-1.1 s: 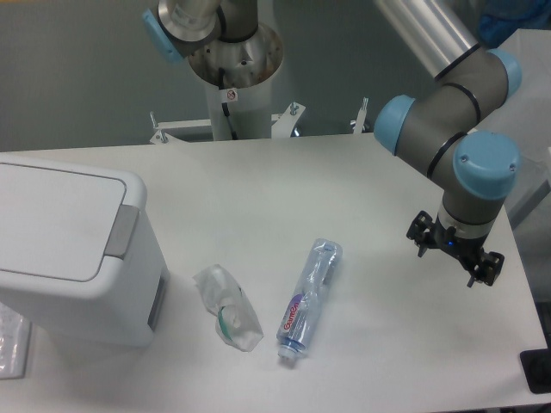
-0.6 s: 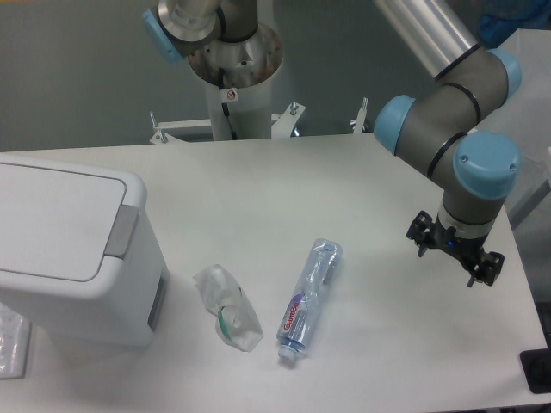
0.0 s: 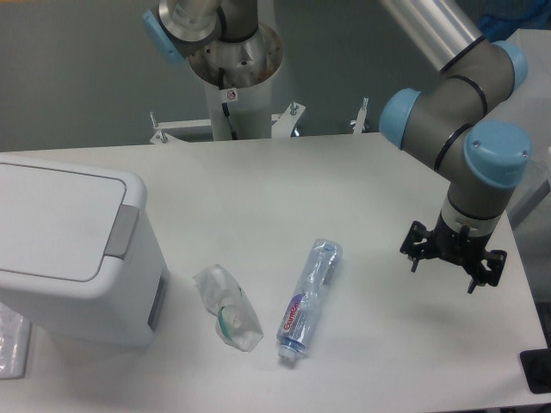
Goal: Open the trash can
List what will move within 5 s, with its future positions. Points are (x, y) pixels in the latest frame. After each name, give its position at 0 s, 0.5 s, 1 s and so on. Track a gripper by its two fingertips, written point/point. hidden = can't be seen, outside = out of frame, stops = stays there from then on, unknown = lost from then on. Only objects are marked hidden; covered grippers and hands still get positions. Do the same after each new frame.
gripper: (470, 286)/(418, 267) (430, 297)/(371, 287) (374, 303)/(311, 296) (305, 288)/(235, 276) (277, 277)/(207, 265) (229, 255)/(163, 243) (198, 253)/(131, 244) (194, 244)/(129, 234) stops

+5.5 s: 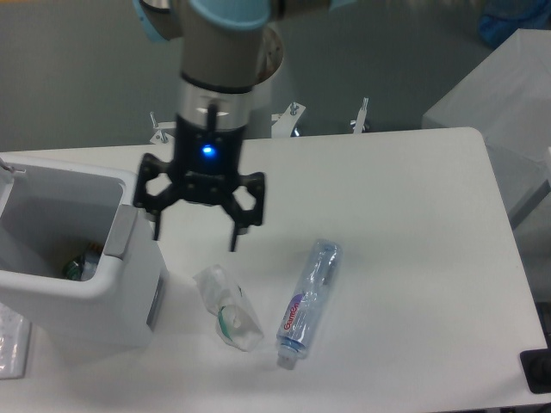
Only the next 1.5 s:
gripper: (227, 245)/(157, 235) (336, 280)/(272, 272) (406, 301)/(347, 291) (425, 293)/(374, 272)

